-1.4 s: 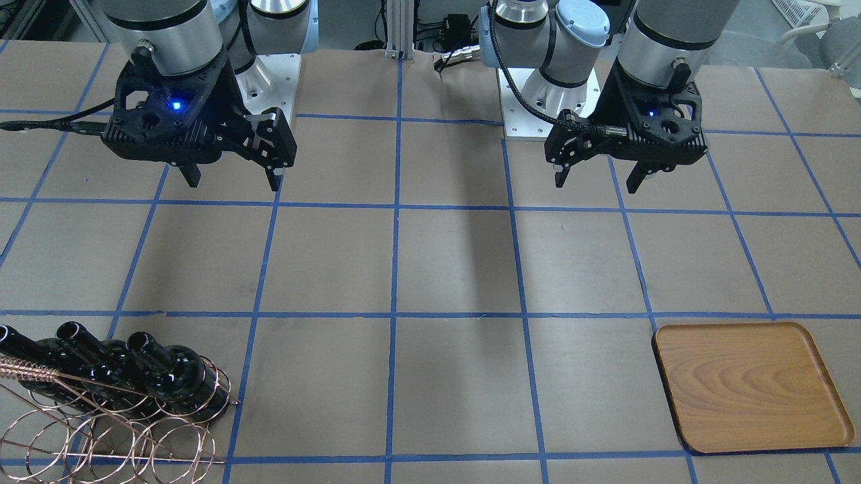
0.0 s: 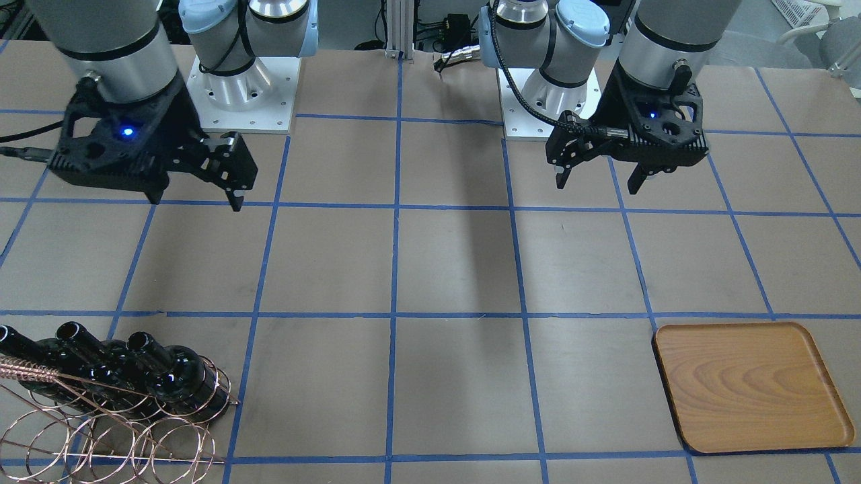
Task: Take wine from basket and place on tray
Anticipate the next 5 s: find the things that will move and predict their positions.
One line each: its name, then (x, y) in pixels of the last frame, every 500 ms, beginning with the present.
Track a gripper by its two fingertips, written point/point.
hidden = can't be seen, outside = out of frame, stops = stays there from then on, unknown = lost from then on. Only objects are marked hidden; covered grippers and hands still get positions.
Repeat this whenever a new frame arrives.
dark wine bottle: (118, 368) (118, 368) (118, 368) (118, 368) (118, 368) (113, 361) (87, 329) (122, 297) (207, 264) (293, 231) (362, 211)
robot's left gripper: (627, 189)/(562, 185) (628, 189)/(562, 185) (628, 189)/(563, 185) (628, 190)/(562, 185) (628, 191)/(562, 186) (627, 192)/(562, 187) (628, 193)/(562, 188) (639, 194)/(573, 191) (664, 195)/(599, 195) (693, 197)/(628, 199) (711, 198)/(644, 200)
robot's right gripper: (222, 213)/(147, 206) (136, 279)/(58, 272) (107, 326)/(33, 323) (114, 338)/(52, 337) (111, 342)/(66, 342) (96, 344)/(70, 344) (65, 314)/(36, 313) (75, 215)/(46, 213) (191, 177)/(168, 174) (298, 173)/(277, 169) (390, 173)/(370, 168)

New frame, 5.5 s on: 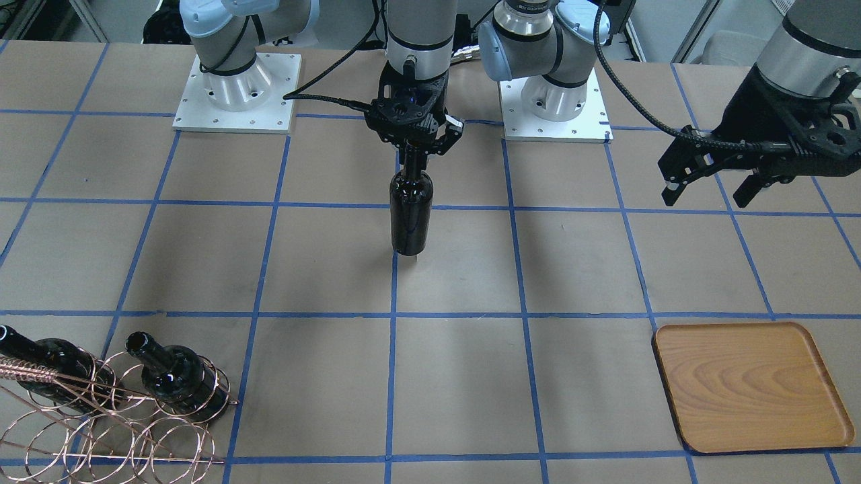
dark wine bottle: (410, 206) (414, 203) (414, 206) (414, 208) (414, 208) (414, 208) (414, 208) (414, 208) (414, 208) (428, 215) (444, 222)
robot's left gripper: (735, 202)/(669, 202) (736, 203)/(670, 202) (735, 203)/(669, 202) (728, 202)/(662, 201) (683, 202)/(617, 198) (582, 183)/(517, 177) (495, 159)/(434, 151) (458, 167)/(402, 158) (444, 183)/(393, 174) (434, 186)/(401, 181) (429, 186)/(410, 183)
robot's right gripper: (421, 166)/(403, 161) (425, 161)/(407, 157) (435, 162)/(397, 153) (438, 159)/(386, 150) (372, 159)/(307, 153) (257, 148)/(183, 145) (246, 162)/(173, 158) (251, 150)/(181, 145) (244, 133)/(172, 125) (238, 210)/(163, 204) (237, 206)/(161, 201)

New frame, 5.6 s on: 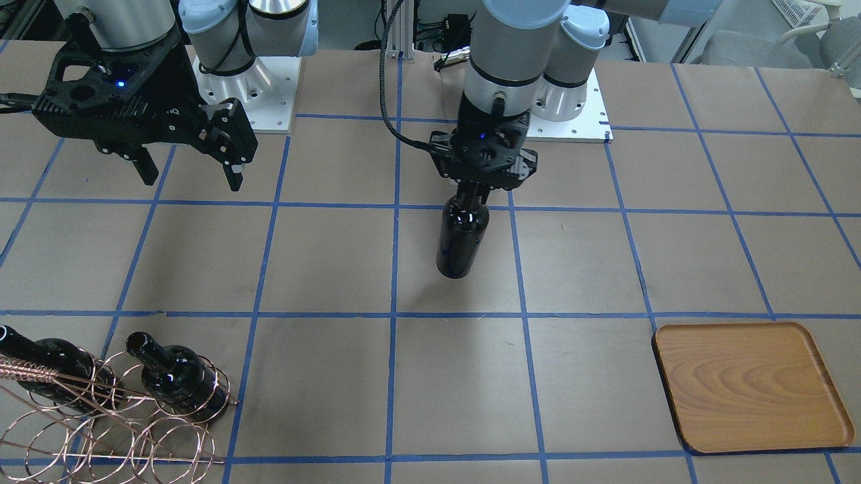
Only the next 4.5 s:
dark wine bottle: (463, 231) (543, 259) (649, 299) (741, 335) (759, 350) (777, 366) (783, 371) stops
robot's left gripper: (486, 201)/(465, 197) (624, 248)/(601, 245) (744, 290)/(721, 288) (833, 316)/(809, 314) (853, 337)/(831, 335) (850, 348)/(828, 347) outside/(823, 332) (848, 244)/(781, 244) (695, 190)/(625, 186) (633, 155)/(563, 150)
robot's right gripper: (233, 187)/(154, 181) (247, 173)/(170, 169) (260, 142)/(182, 140) stops

